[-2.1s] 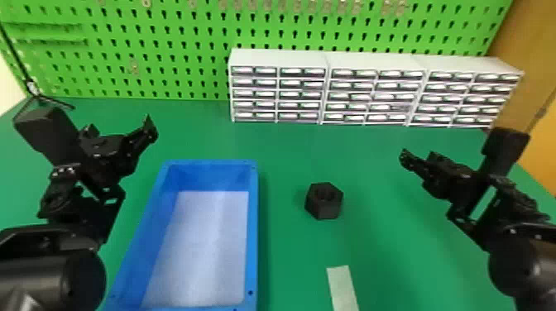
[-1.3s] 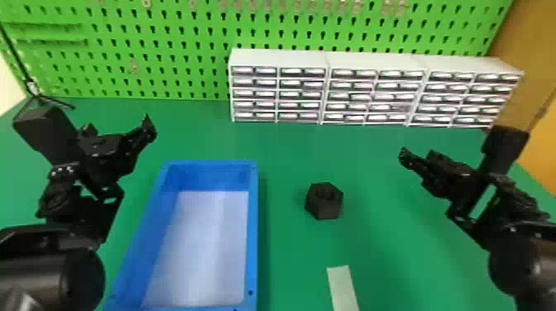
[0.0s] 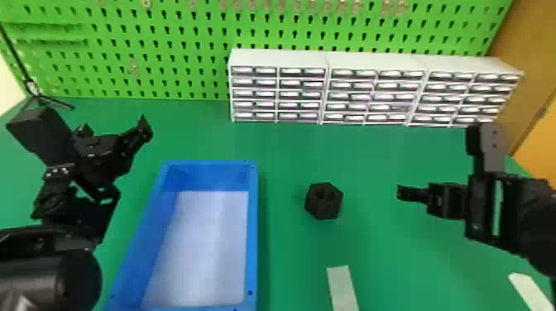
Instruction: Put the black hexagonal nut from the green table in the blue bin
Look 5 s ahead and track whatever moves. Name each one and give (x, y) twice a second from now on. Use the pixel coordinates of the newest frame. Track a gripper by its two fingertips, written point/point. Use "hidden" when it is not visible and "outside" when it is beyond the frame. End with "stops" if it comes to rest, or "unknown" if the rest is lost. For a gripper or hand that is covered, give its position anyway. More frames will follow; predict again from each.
robot's right gripper: (398, 190)/(425, 191) (400, 194)/(429, 193) (384, 192)/(412, 190) (374, 195)/(400, 193) (373, 196)/(399, 193) (373, 196)/(399, 193) (373, 196)/(399, 194) (373, 195)/(399, 193) (376, 196)/(401, 193) (364, 190)/(387, 187) (354, 191)/(375, 185)

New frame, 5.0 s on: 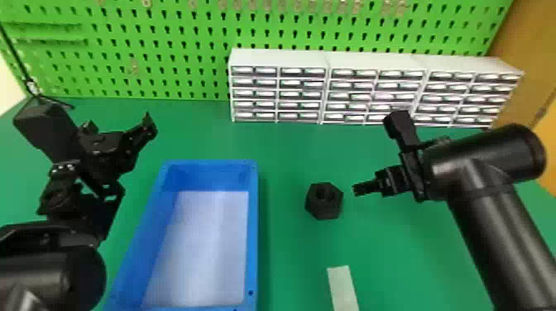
robot's right gripper: (354, 191)/(375, 185) (353, 187)/(374, 181) (341, 188)/(360, 182) (331, 189)/(349, 182) (329, 191)/(347, 184) (328, 193)/(346, 186) (328, 196)/(346, 189) (328, 199)/(346, 191) (330, 200)/(340, 195) (330, 200)/(337, 197) (335, 191)/(341, 189)

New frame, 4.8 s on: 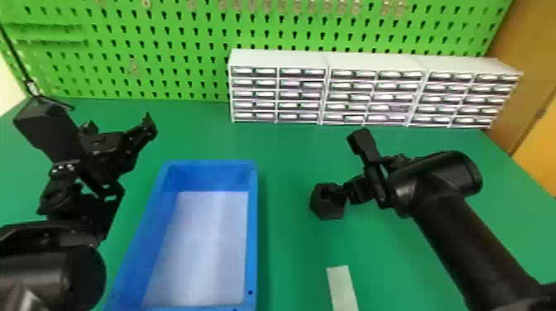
black hexagonal nut: (328, 202) (335, 189) (339, 160) (313, 141) (265, 156) (215, 179) (203, 204) (195, 201) stops
robot's left gripper: (91, 122)/(144, 114) (89, 124)/(142, 116) (85, 127)/(139, 119) (81, 131)/(136, 123) (80, 133)/(135, 125) (83, 132)/(137, 124) (90, 129)/(144, 122) (91, 129)/(144, 121) (92, 129)/(145, 121) (91, 131)/(144, 124) (88, 133)/(141, 126)
robot's right gripper: (331, 197)/(338, 194) (340, 184)/(346, 182) (345, 156)/(352, 155) (320, 132)/(326, 132) (262, 151)/(268, 150) (221, 172)/(228, 169) (198, 183)/(206, 179) (195, 193)/(224, 180) (196, 193)/(226, 180) (226, 173)/(255, 163) (307, 150)/(334, 149)

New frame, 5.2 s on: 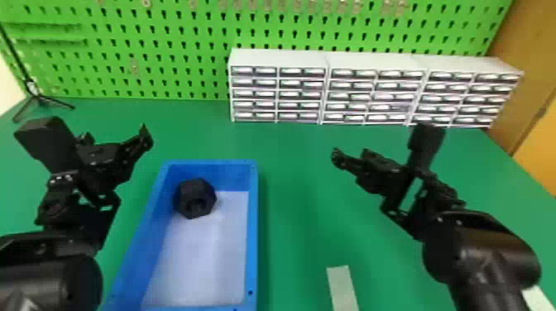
robot's right gripper: (333, 150)/(360, 151) (379, 156)/(407, 161) (399, 161)/(429, 166) (409, 158)/(440, 163) (409, 156)/(441, 160) (414, 156)/(446, 161) (417, 157)/(449, 163) (415, 156)/(446, 161) (413, 155)/(444, 161) stops

